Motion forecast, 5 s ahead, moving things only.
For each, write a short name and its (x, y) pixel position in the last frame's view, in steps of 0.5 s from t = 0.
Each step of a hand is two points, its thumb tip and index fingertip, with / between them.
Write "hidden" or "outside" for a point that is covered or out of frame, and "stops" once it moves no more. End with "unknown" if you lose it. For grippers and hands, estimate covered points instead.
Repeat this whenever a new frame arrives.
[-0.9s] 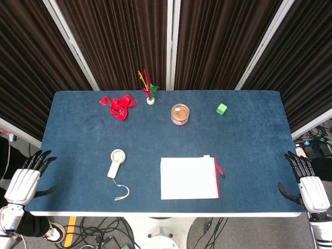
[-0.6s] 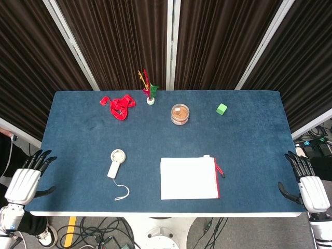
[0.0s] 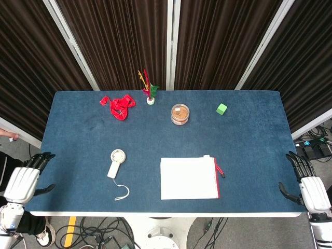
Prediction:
left robot hand: (55, 185)/(56, 155) (74, 184)/(80, 165) (99, 186)/(107, 171) (108, 184)/(117, 170) (107, 180)/(117, 165) (108, 179)/(117, 164) (108, 178)/(117, 163) (106, 177)/(115, 162) (106, 178)/(115, 163) (107, 179)/(116, 164) (109, 179)/(117, 164)

